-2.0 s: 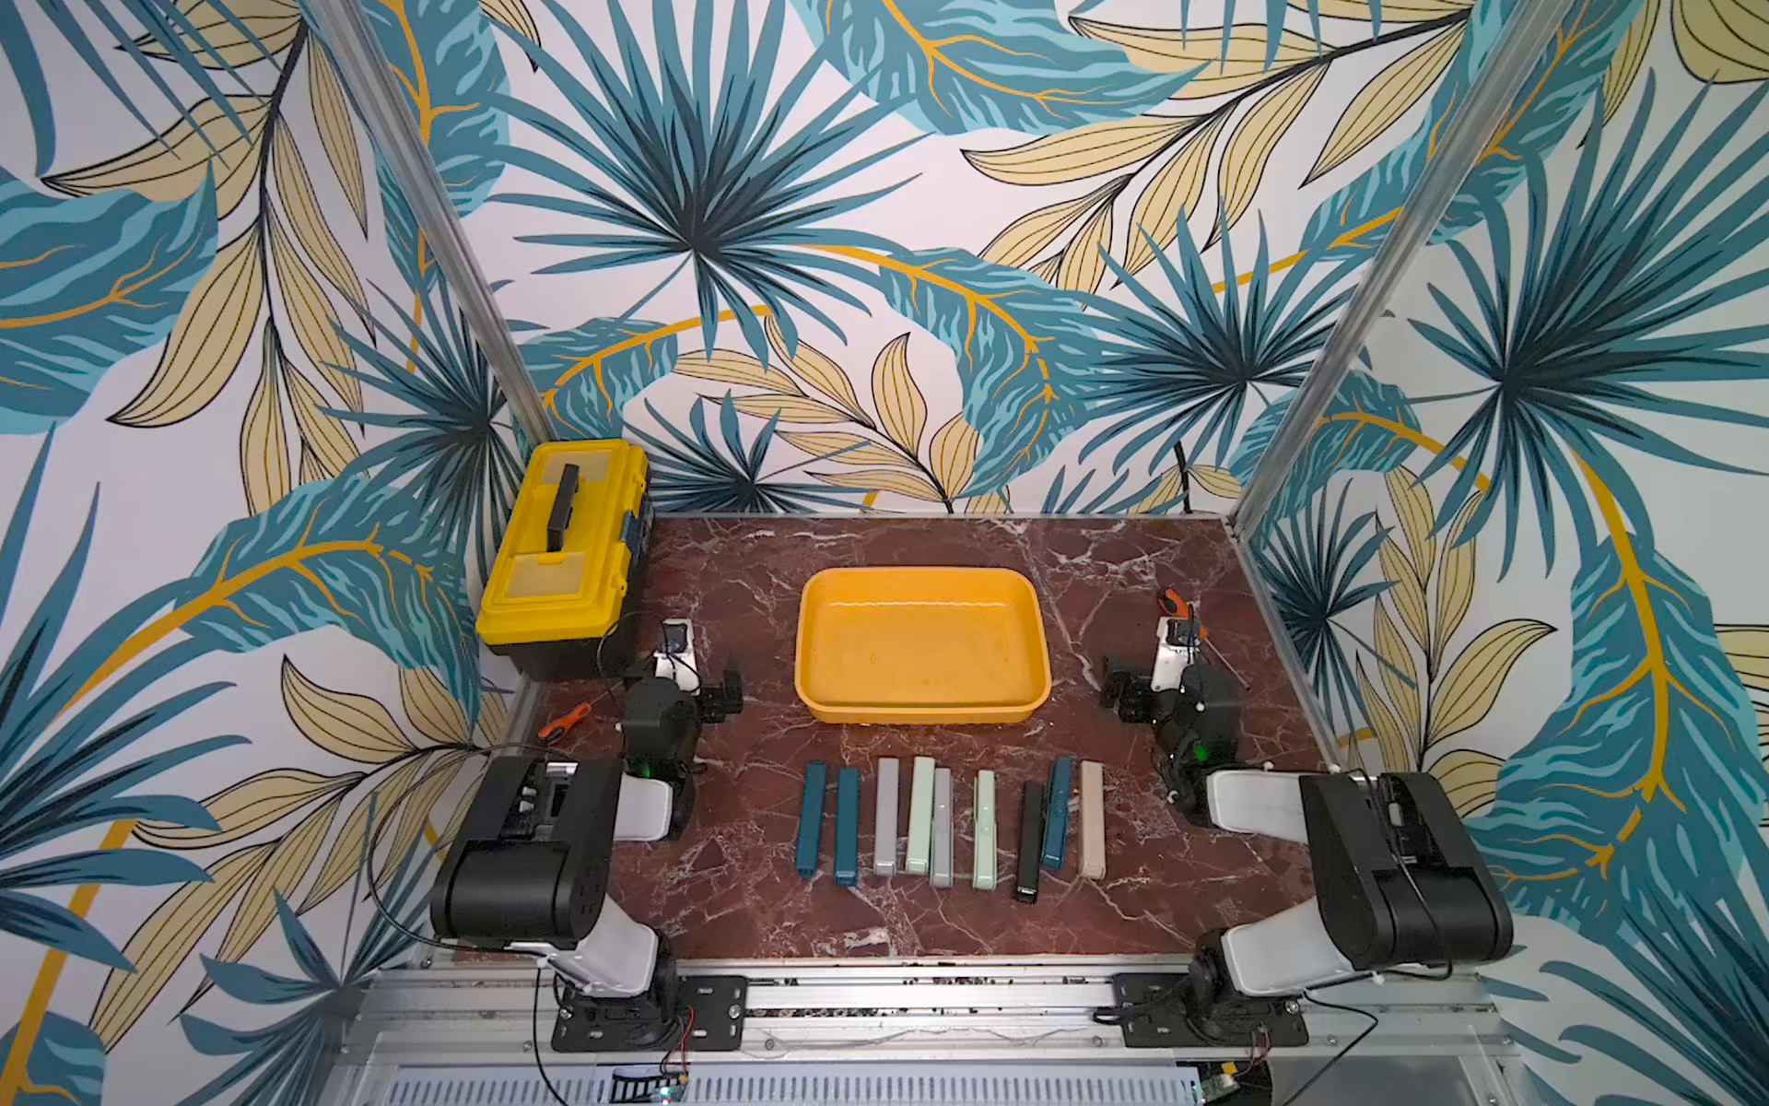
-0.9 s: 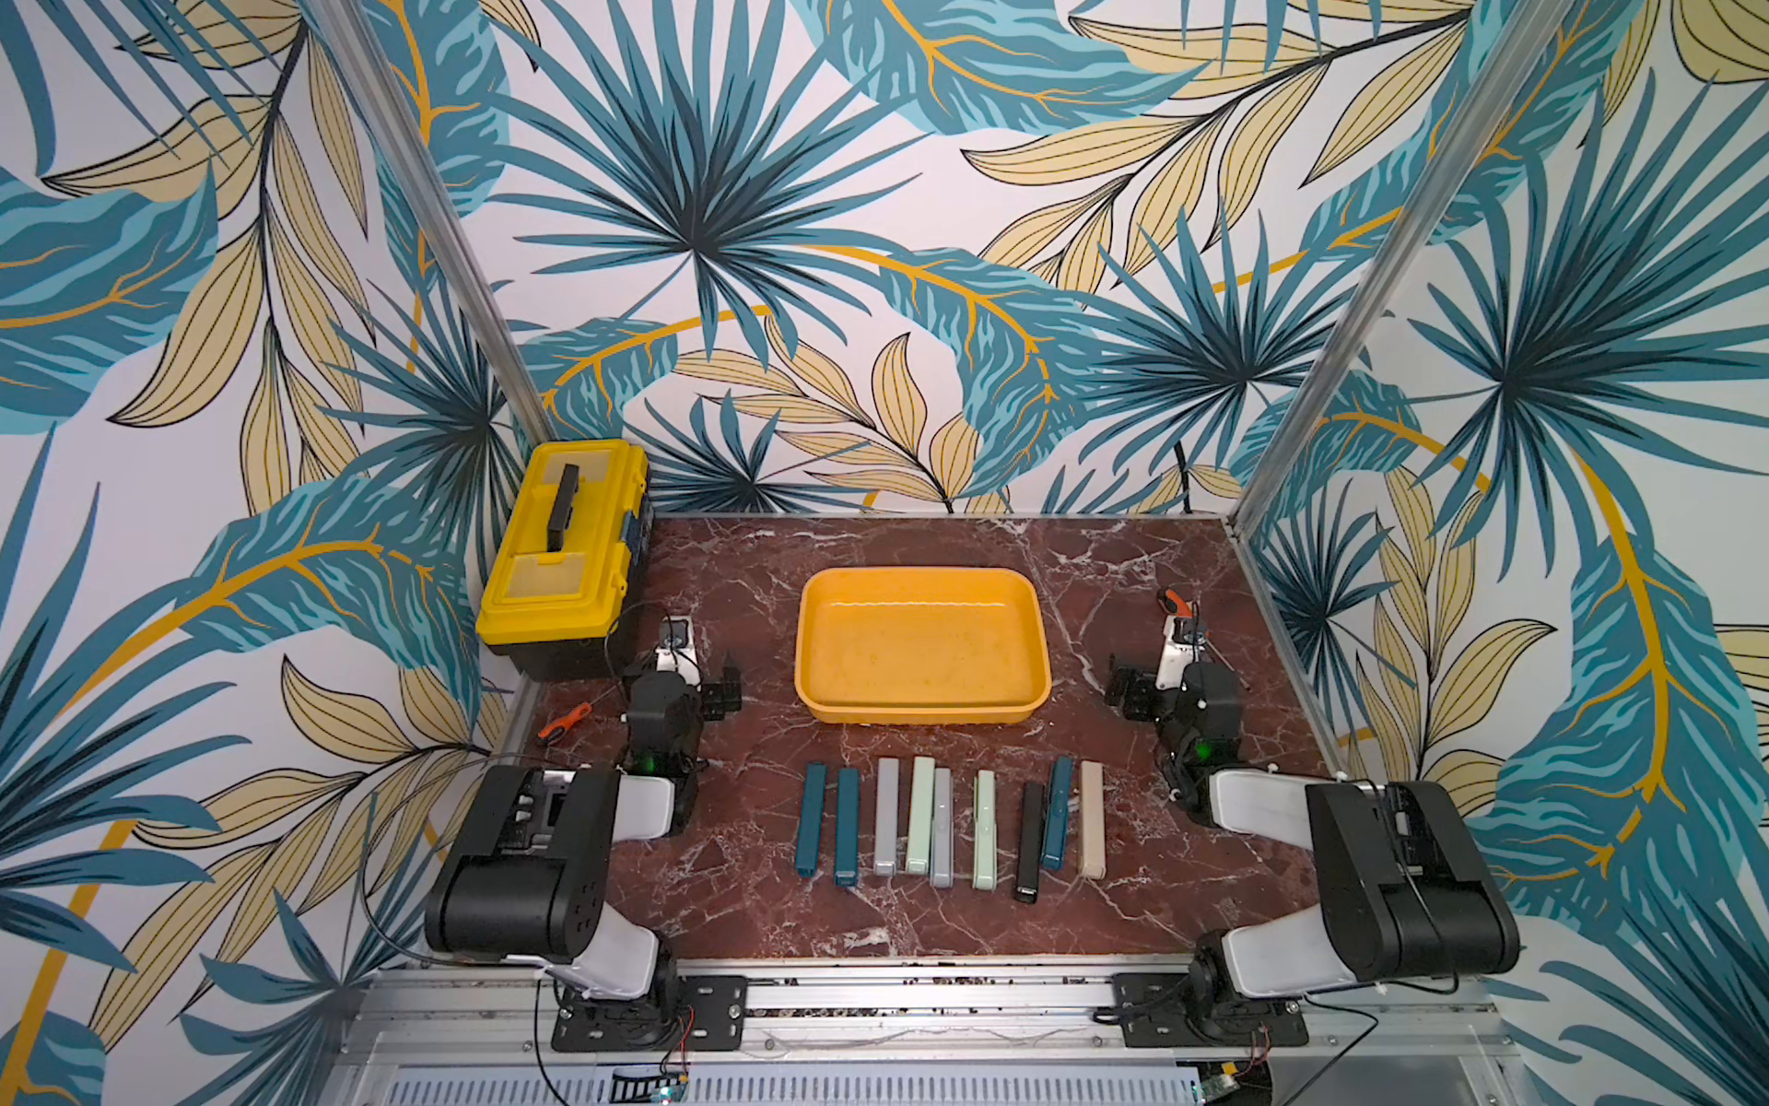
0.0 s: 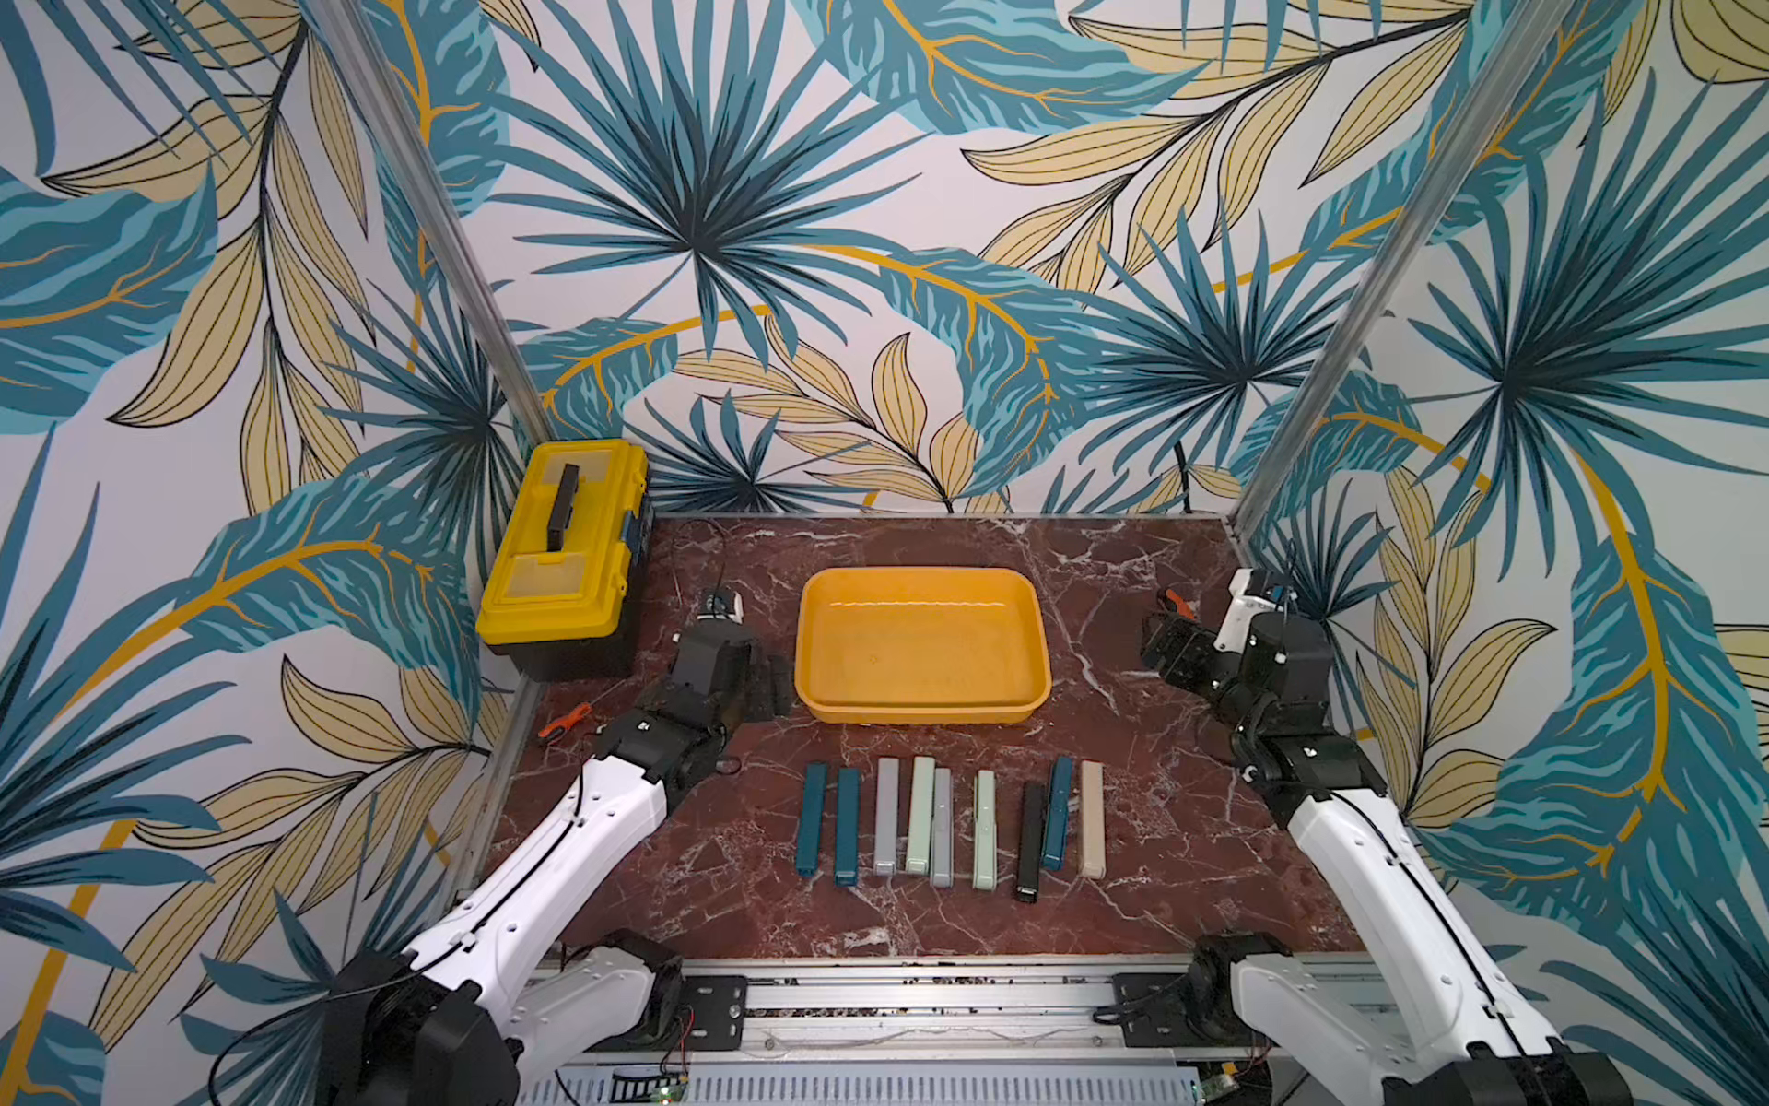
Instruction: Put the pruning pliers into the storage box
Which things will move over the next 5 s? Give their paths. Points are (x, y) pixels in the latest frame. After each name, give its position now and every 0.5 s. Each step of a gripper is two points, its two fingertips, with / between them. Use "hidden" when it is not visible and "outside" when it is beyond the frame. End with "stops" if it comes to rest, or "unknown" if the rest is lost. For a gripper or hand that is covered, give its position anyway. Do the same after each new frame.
teal pruning pliers: (810, 818) (810, 818) (810, 818) (810, 818) (810, 818) (812, 818) (806, 807) (835, 682) (848, 640) stops
robot's left gripper: (715, 670)/(781, 667) (742, 794)/(803, 787) (758, 822)/(818, 817) (765, 835)/(822, 836) (782, 825)/(827, 830) (805, 824)/(828, 827) (796, 816)/(816, 818) (832, 678)/(852, 680) (838, 642)/(856, 644) stops
robot's right gripper: (1146, 615)/(1204, 638) (1097, 636)/(1149, 653) (1071, 641)/(1122, 657) (1073, 641)/(1124, 657) (1072, 645)/(1122, 661) (1072, 645)/(1122, 661) (1068, 642)/(1118, 658) (1060, 631)/(1108, 647) (1060, 610)/(1107, 626) (1057, 616)/(1105, 632) (1052, 625)/(1099, 641)

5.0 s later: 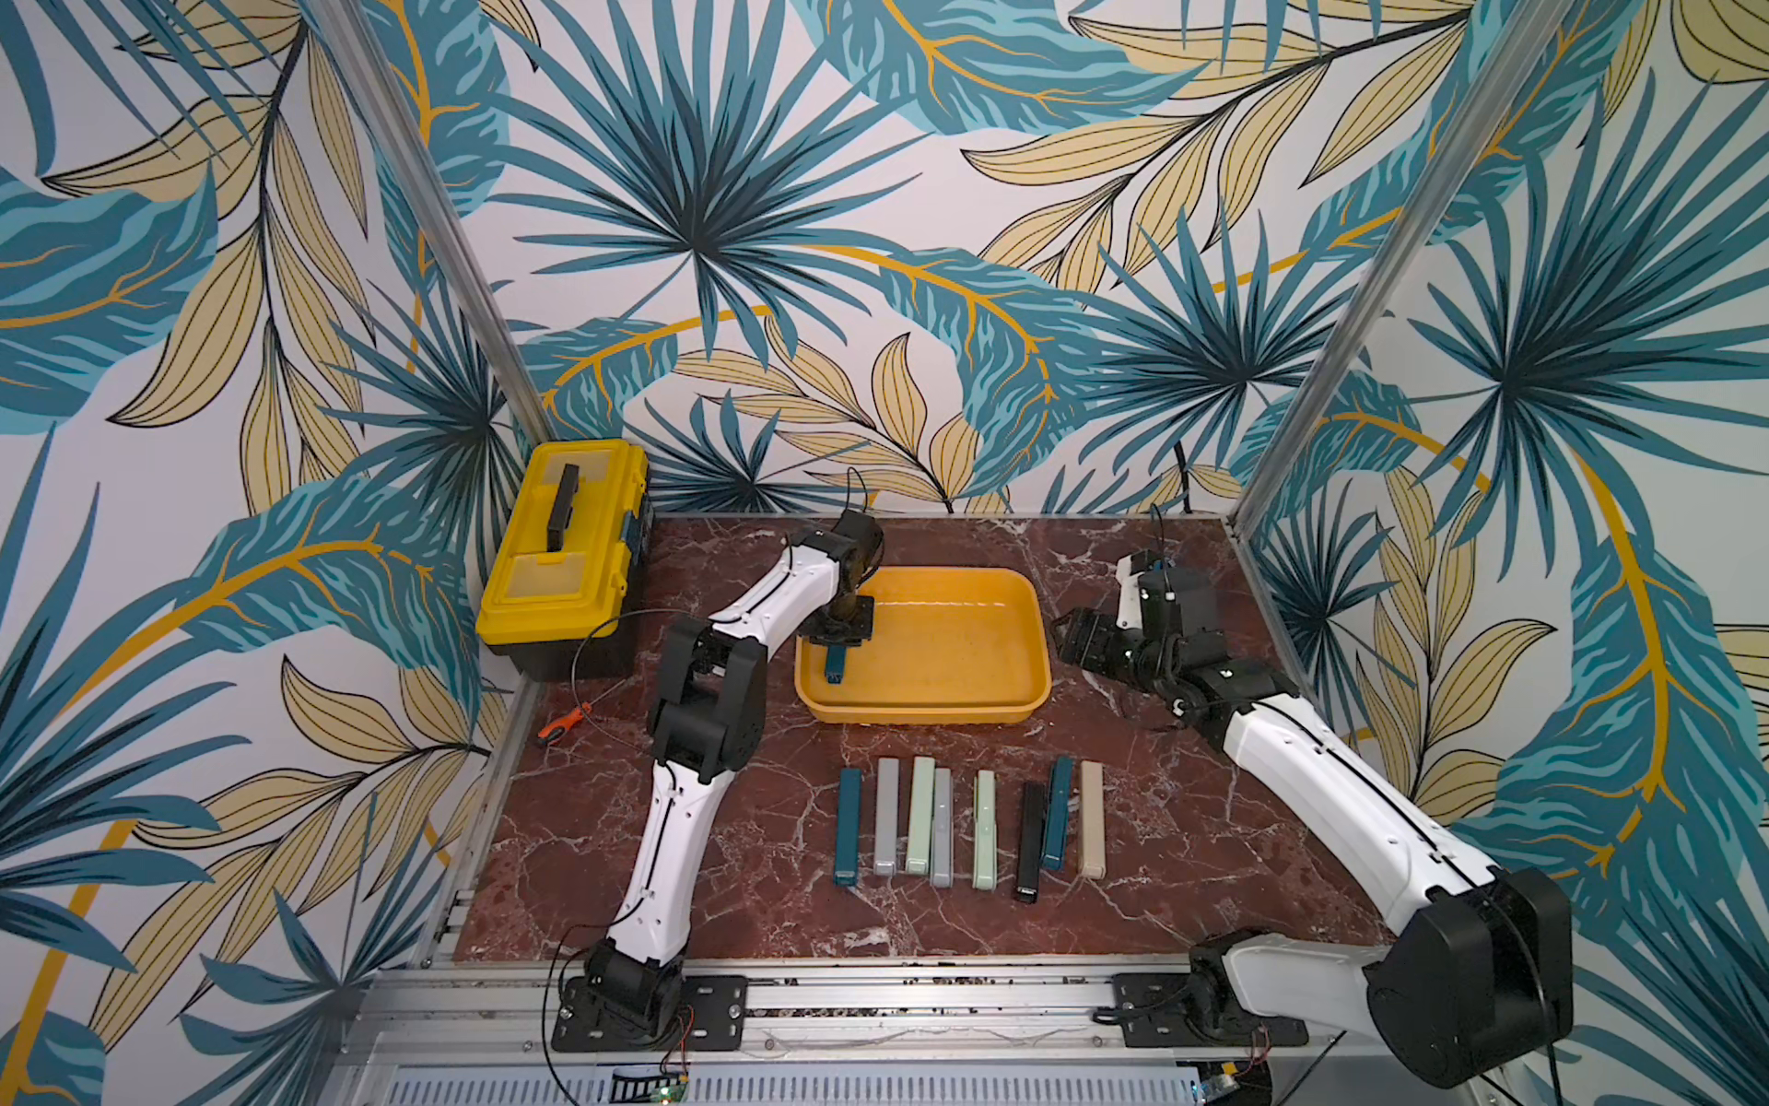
teal pruning pliers: (846, 824) (846, 824) (846, 824) (846, 824) (846, 824) (846, 824) (846, 824) (846, 824) (846, 824) (851, 783) (854, 674)
robot's left gripper: (832, 643)/(849, 644) (830, 645)/(852, 646) (830, 619)/(861, 620) (832, 575)/(877, 579) (784, 720)/(832, 721) (812, 817)/(859, 817) (824, 828)/(870, 826) (827, 836)/(867, 836) (838, 836)/(859, 836) (838, 804)/(858, 805) (850, 667)/(870, 668)

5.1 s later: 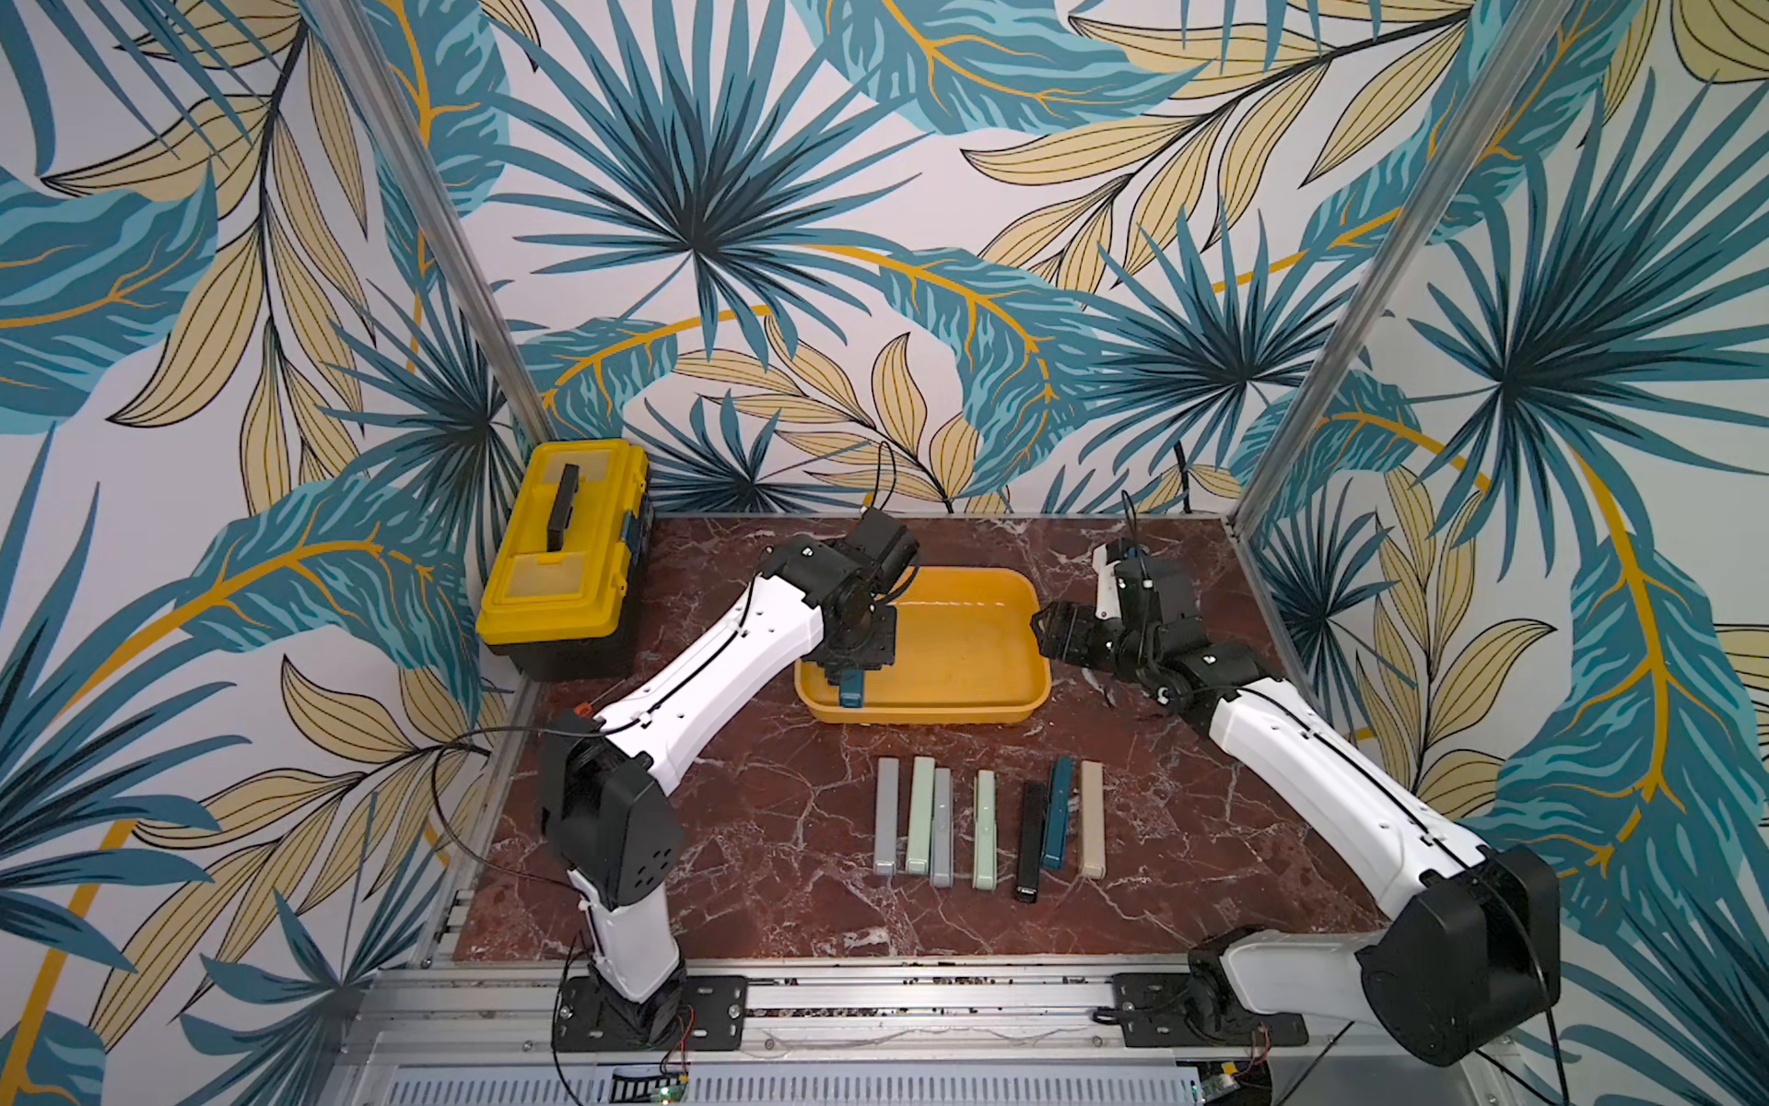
robot's left gripper: (850, 657)/(870, 658) (864, 625)/(881, 626) (868, 639)/(884, 640) (864, 646)/(880, 648) (858, 642)/(877, 644) (857, 640)/(880, 643) (851, 593)/(881, 595) (833, 639)/(870, 643) (843, 780)/(881, 783) (865, 813)/(902, 816) (865, 824)/(900, 827)

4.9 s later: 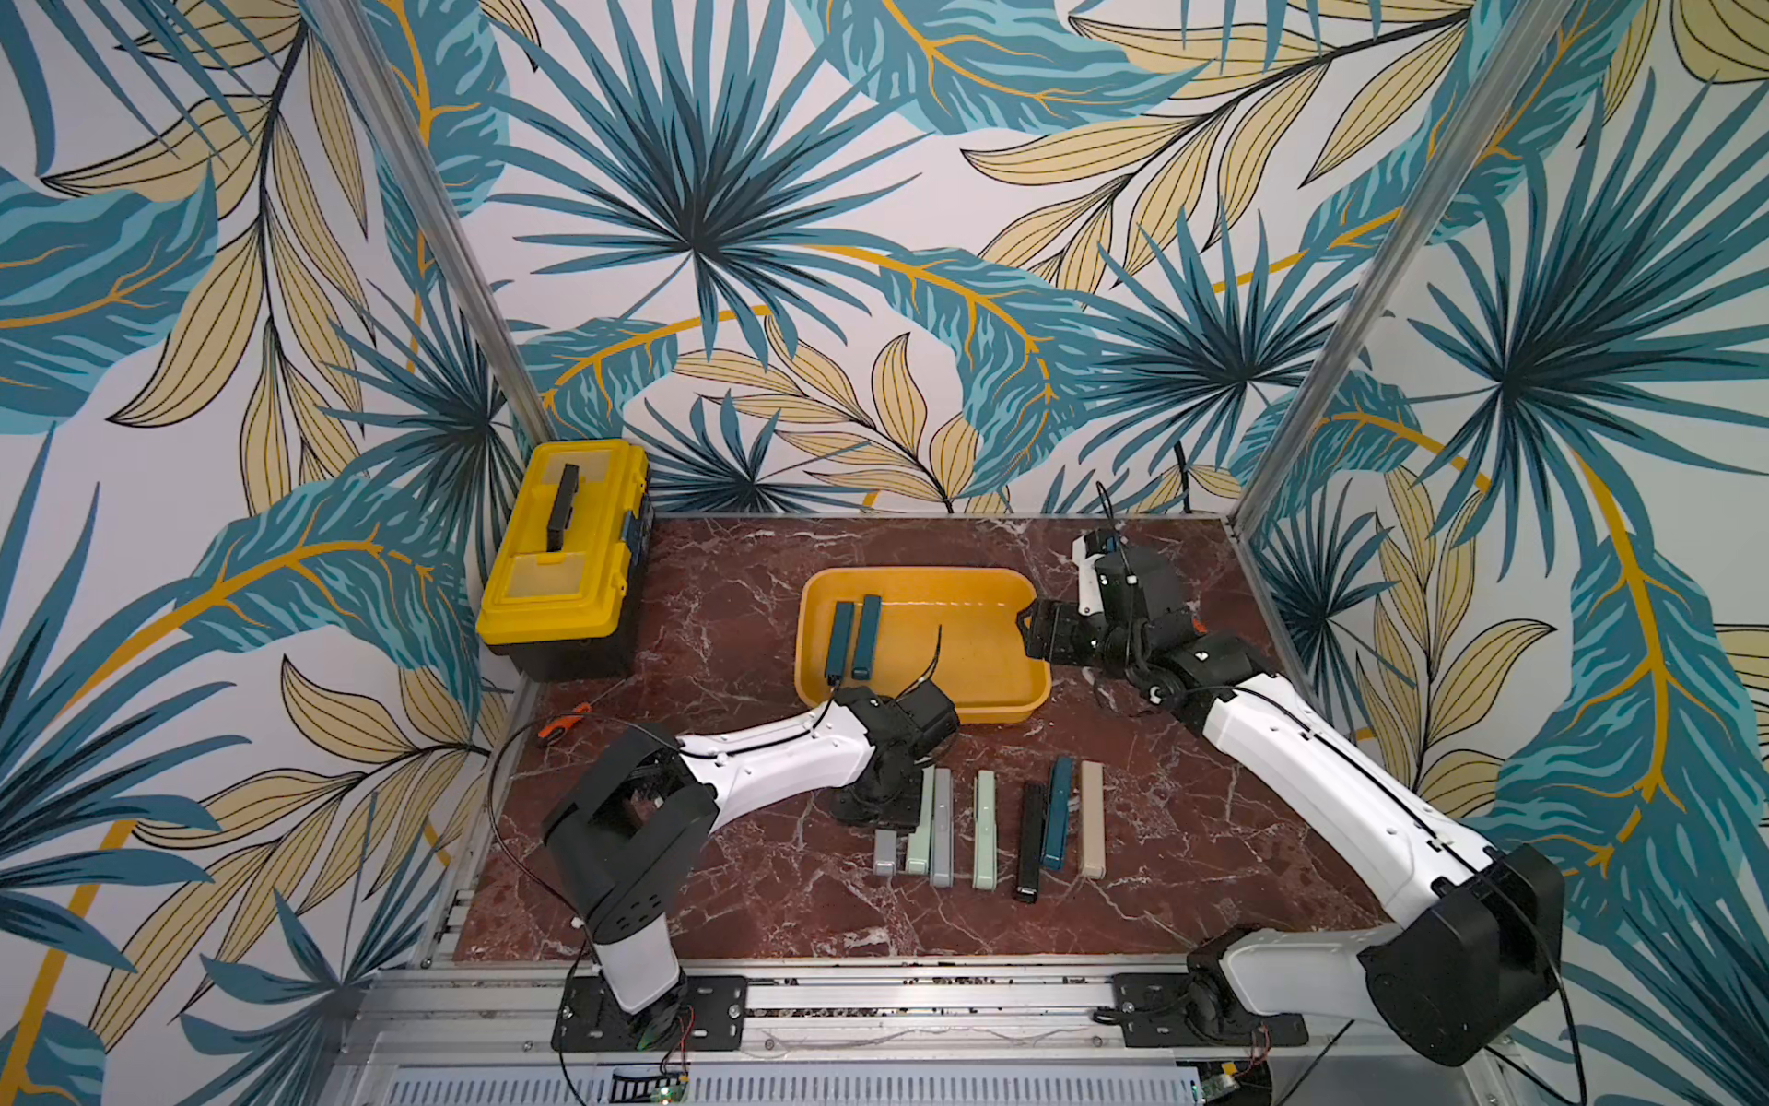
grey pruning pliers: (887, 816) (884, 816) (882, 816) (893, 744) (902, 632) (917, 614) (910, 618) (902, 629) (897, 653) stops
robot's left gripper: (865, 822)/(901, 826) (869, 829)/(897, 832) (872, 828)/(891, 831) (884, 747)/(905, 748) (894, 628)/(915, 628) (913, 610)/(932, 610) (912, 617)/(931, 618) (897, 642)/(917, 643) (886, 650)/(906, 652) stops

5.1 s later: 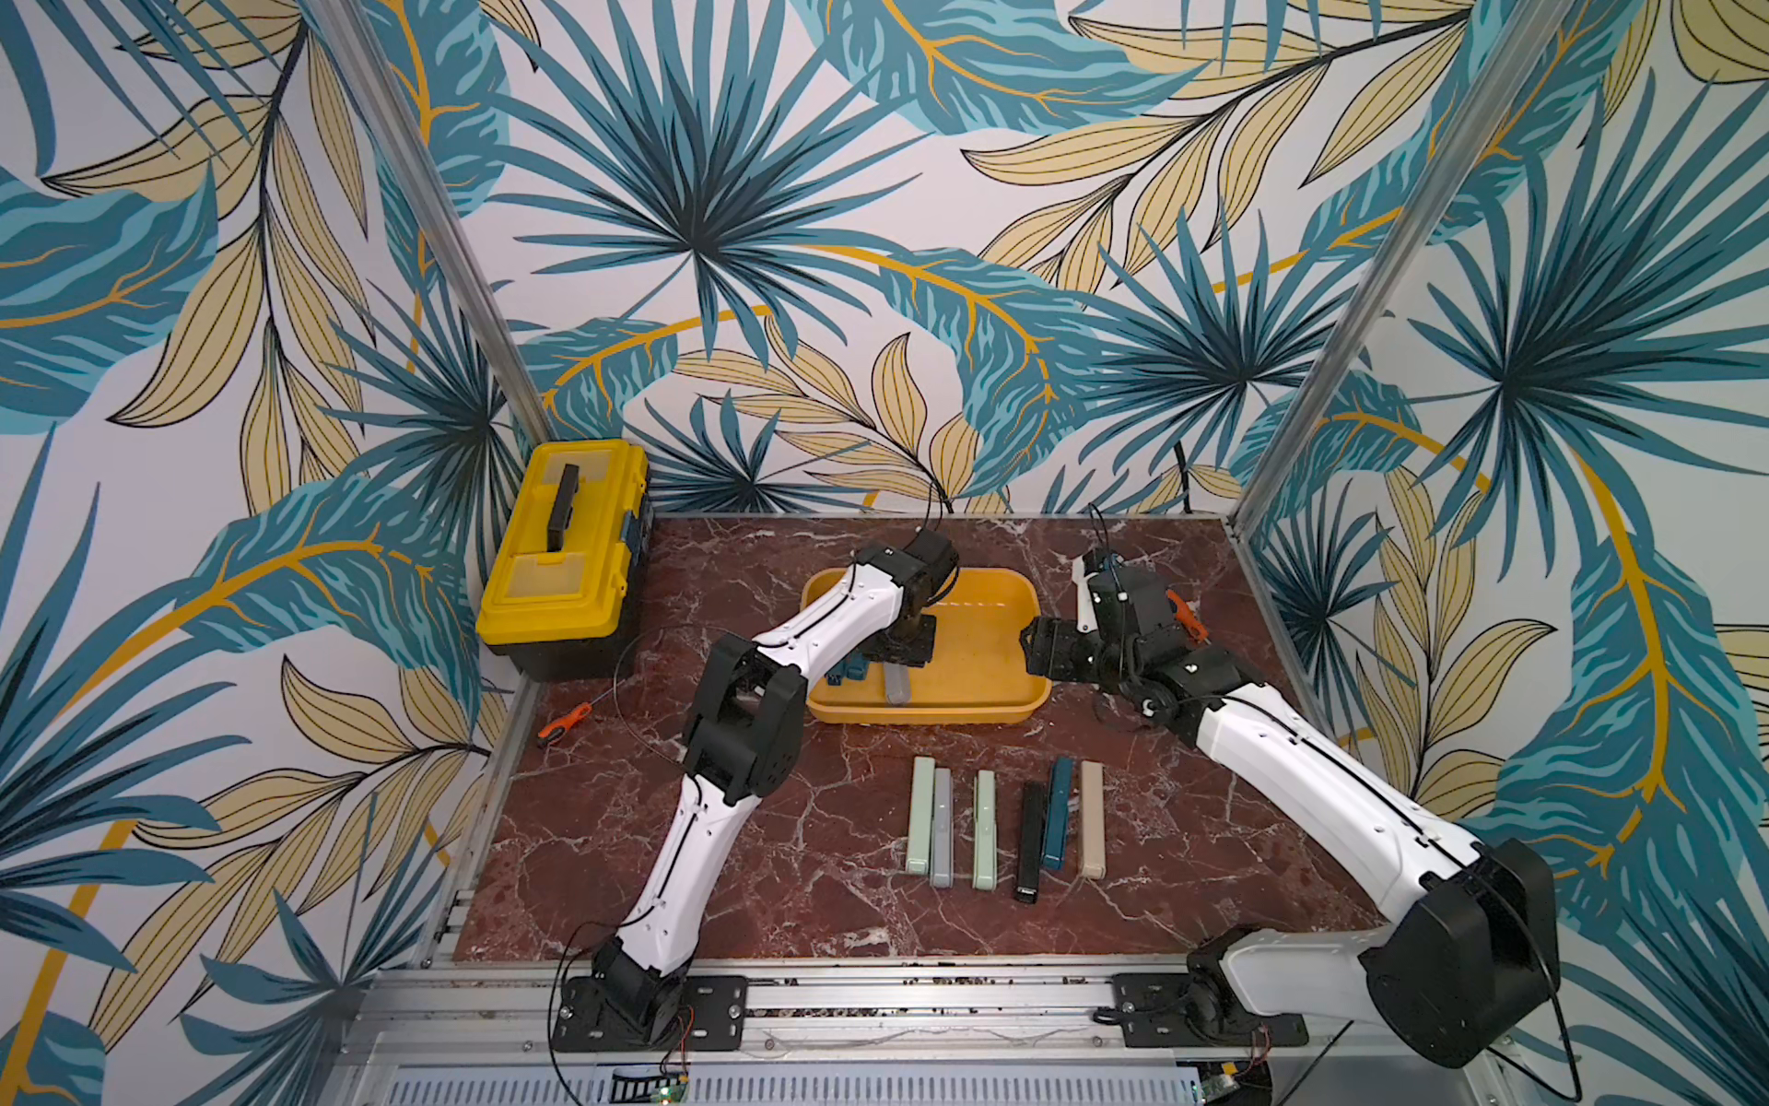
robot's left gripper: (885, 659)/(910, 662) (887, 661)/(903, 663) (876, 652)/(893, 655) (871, 646)/(898, 650) (867, 619)/(901, 622) (877, 783)/(914, 786) (898, 821)/(933, 824) (893, 824)/(928, 827) (888, 818)/(922, 822) (899, 818)/(919, 821) (889, 810)/(909, 812)

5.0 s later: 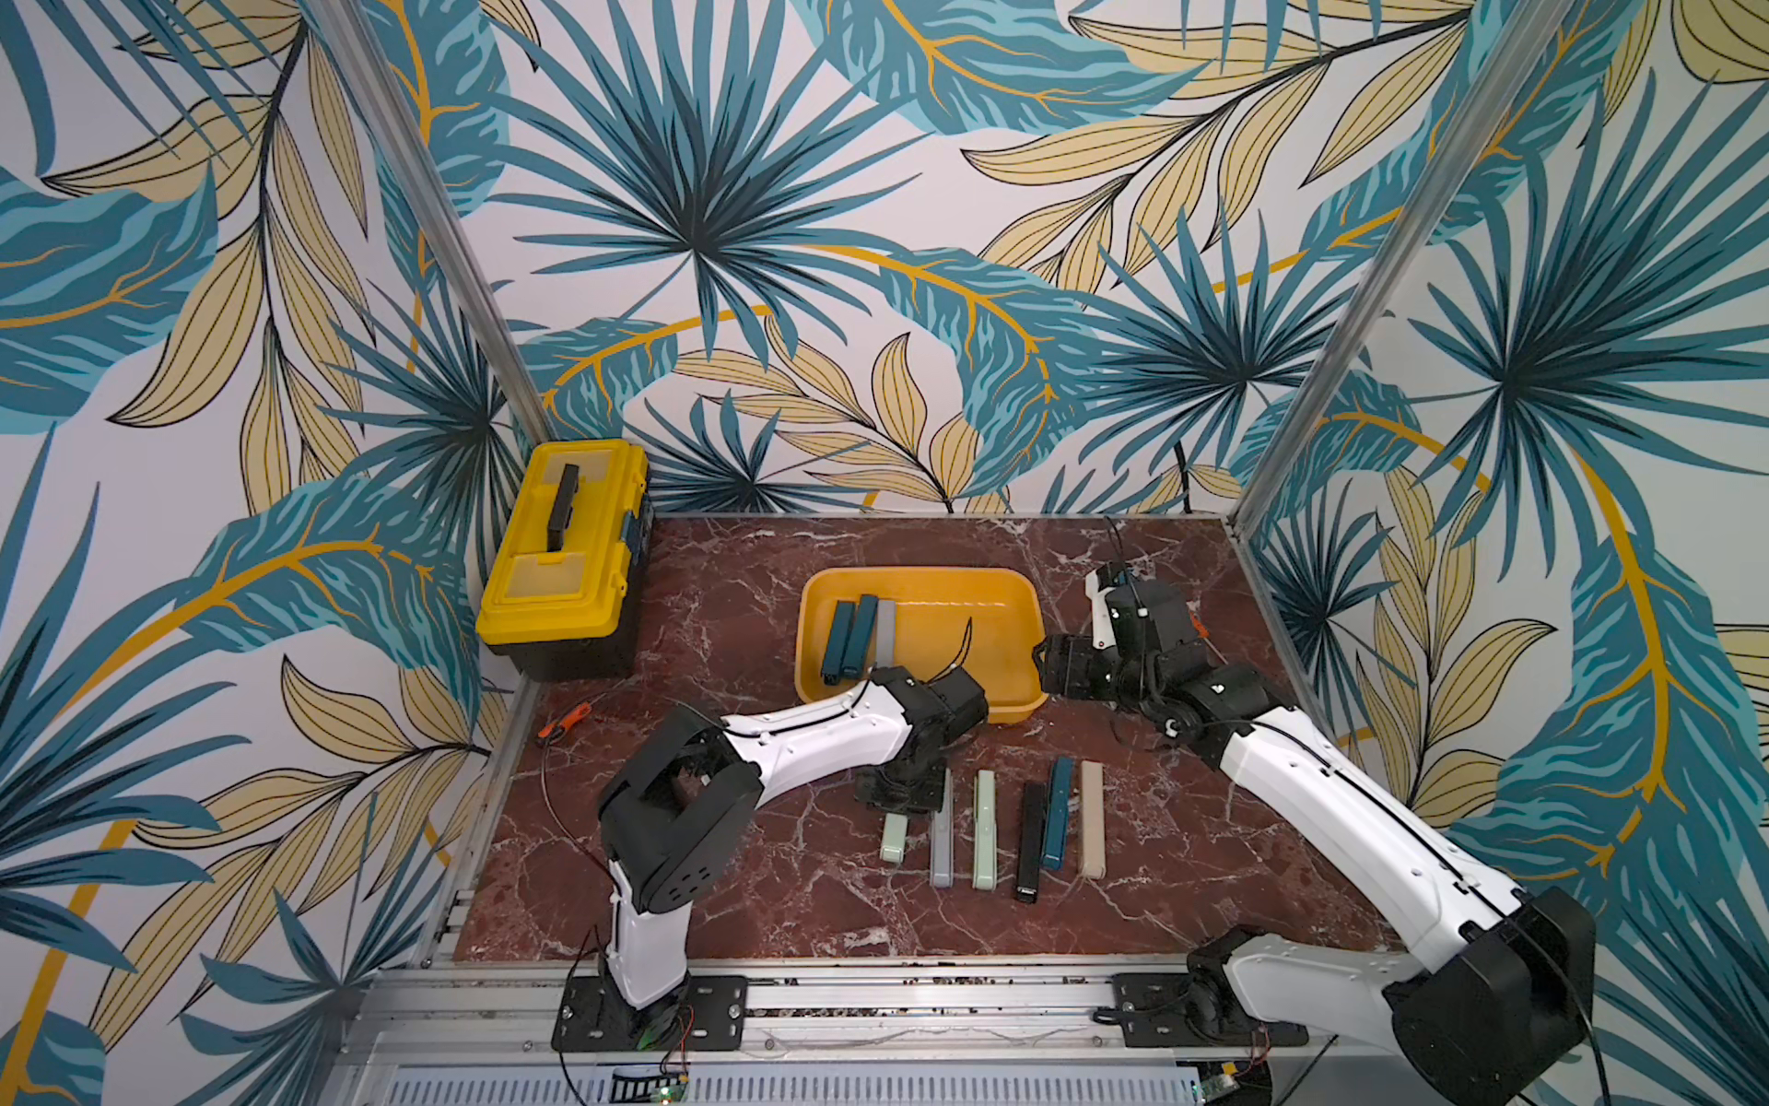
pale green pruning pliers: (901, 805) (923, 672) (926, 650) (927, 635) (919, 641) stops
robot's left gripper: (889, 810)/(909, 812) (915, 669)/(935, 669) (922, 624)/(939, 625) (920, 642)/(936, 643) (911, 645)/(927, 646) (903, 640)/(919, 642) (899, 645)/(919, 647) (899, 619)/(926, 621) (881, 586)/(914, 588) (840, 655)/(875, 658) (810, 699)/(846, 701)
robot's right gripper: (1035, 653)/(1092, 657) (1031, 651)/(1087, 655) (1031, 648)/(1088, 652) (1033, 649)/(1090, 653) (1033, 649)/(1090, 654) (1032, 651)/(1088, 655) (1031, 652)/(1088, 656) (1031, 648)/(1088, 653) (1040, 652)/(1099, 657) (1088, 753)/(1148, 766) (1089, 825)/(1145, 839)

